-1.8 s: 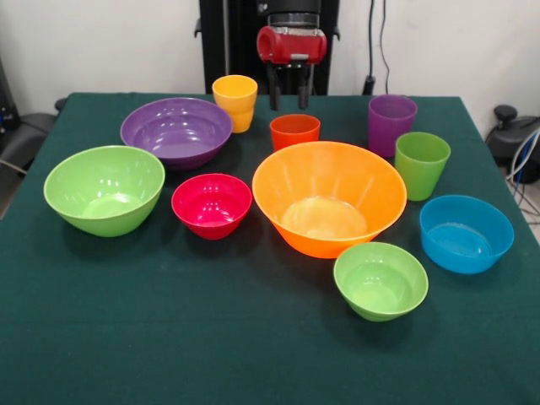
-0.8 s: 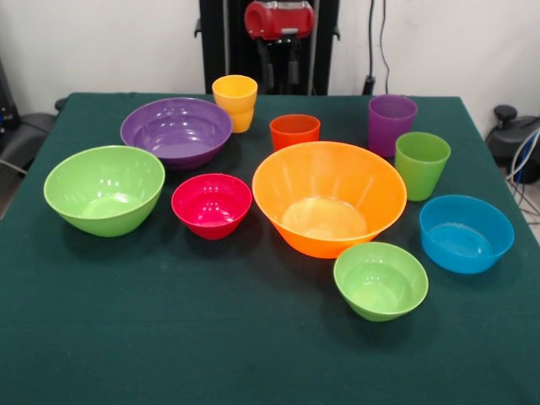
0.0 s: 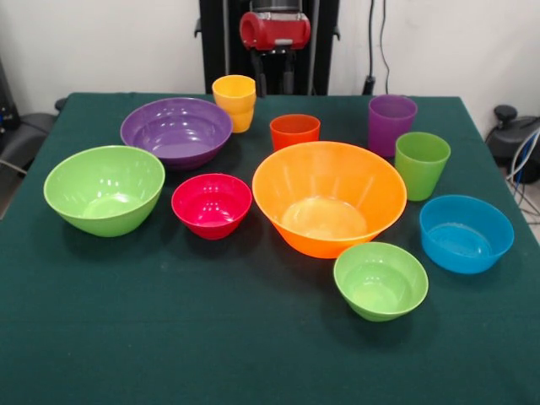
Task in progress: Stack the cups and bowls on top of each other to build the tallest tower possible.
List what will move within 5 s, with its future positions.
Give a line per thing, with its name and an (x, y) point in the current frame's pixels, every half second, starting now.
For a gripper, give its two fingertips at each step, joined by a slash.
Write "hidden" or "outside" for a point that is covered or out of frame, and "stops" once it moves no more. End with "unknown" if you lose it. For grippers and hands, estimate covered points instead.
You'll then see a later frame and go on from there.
gripper: (286, 91)/(266, 93) (292, 97)/(273, 101) (310, 102)/(292, 108) (332, 97)/(313, 104) (347, 92)/(327, 100) (334, 96)/(312, 101) (312, 94)/(289, 97) (311, 94)/(290, 97) (309, 97)/(289, 101) (304, 104)/(283, 106) (315, 108)/(293, 110)

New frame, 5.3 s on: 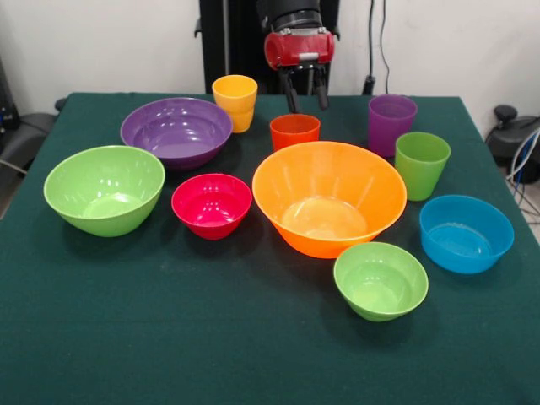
red-orange cup: (294, 144) (294, 144) (293, 143) (291, 142) (290, 140) (287, 138) (287, 138) (277, 134) (267, 131) stops
gripper: (323, 106)/(301, 108) (322, 111)/(300, 113) (312, 121)/(291, 122) (305, 121)/(285, 122) (311, 121)/(294, 122) (303, 120)/(303, 120) (303, 120)/(303, 120) (289, 111)/(289, 111) (281, 109)/(281, 109) stops

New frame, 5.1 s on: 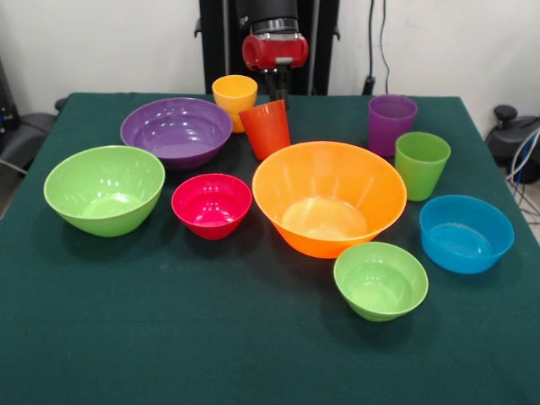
red-orange cup: (267, 130) (267, 130) (267, 130) (267, 130) (267, 130) (267, 130) (268, 130) (268, 130) (270, 129) (274, 126) (271, 118)
gripper: (282, 107)/(282, 107) (282, 107)/(282, 107) (282, 107)/(282, 107) (282, 107)/(282, 107) (282, 107)/(282, 107) (282, 107)/(282, 107) (283, 107)/(283, 107) (283, 107)/(283, 107) (284, 107)/(284, 107) (288, 105)/(288, 105) (291, 89)/(291, 89)

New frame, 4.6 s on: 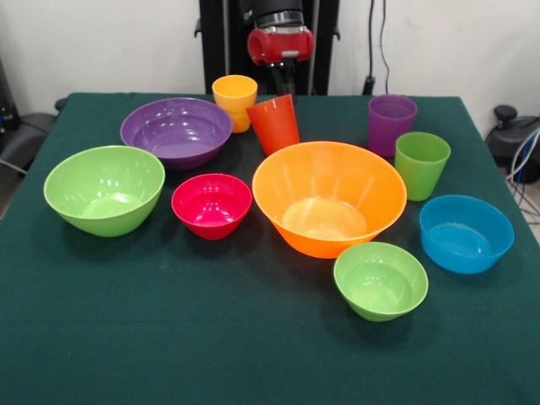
red-orange cup: (275, 126) (270, 116) (264, 110) (250, 113) (245, 114) (244, 113) (244, 112) (243, 112) (242, 112) (245, 113) (254, 114)
yellow cup: (235, 103) (233, 102) (230, 101) (223, 97) (219, 95) (218, 94) (217, 94) (215, 93) (215, 93) (216, 93) (221, 95)
gripper: (288, 104)/(288, 104) (290, 86)/(290, 86) (277, 85)/(277, 85) (264, 89)/(264, 89) (257, 92)/(257, 92) (256, 91)/(256, 91) (255, 90)/(255, 90) (253, 90)/(253, 90) (253, 91)/(253, 91) (255, 91)/(253, 91) (272, 94)/(256, 99)

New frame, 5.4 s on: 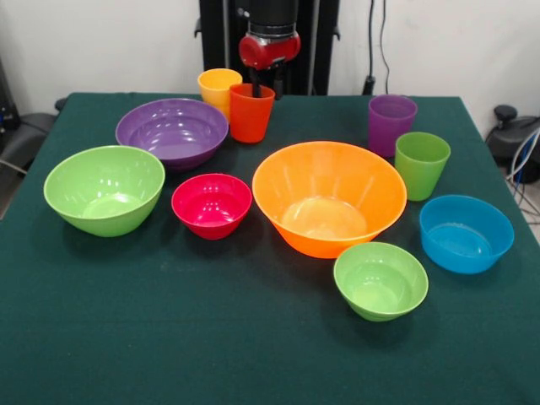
gripper: (276, 96)/(260, 102) (276, 97)/(260, 102) (277, 99)/(261, 104) (280, 89)/(265, 94) (276, 56)/(264, 63) (265, 41)/(251, 48) (247, 26)/(236, 35) (235, 17)/(227, 28) (249, 31)/(245, 43) (264, 45)/(270, 56) (259, 42)/(270, 54)

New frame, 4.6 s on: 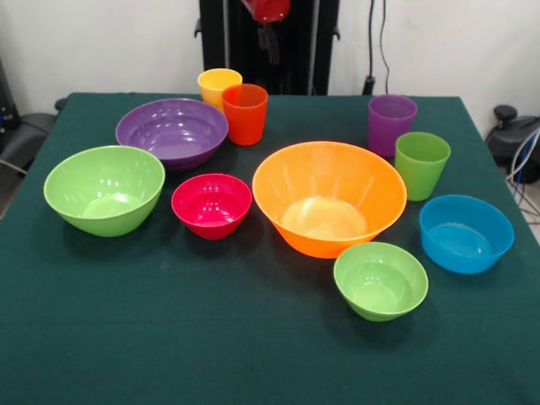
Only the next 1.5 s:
gripper: (264, 46)/(271, 57) (257, 41)/(269, 53) (250, 38)/(263, 50) (247, 39)/(261, 51)

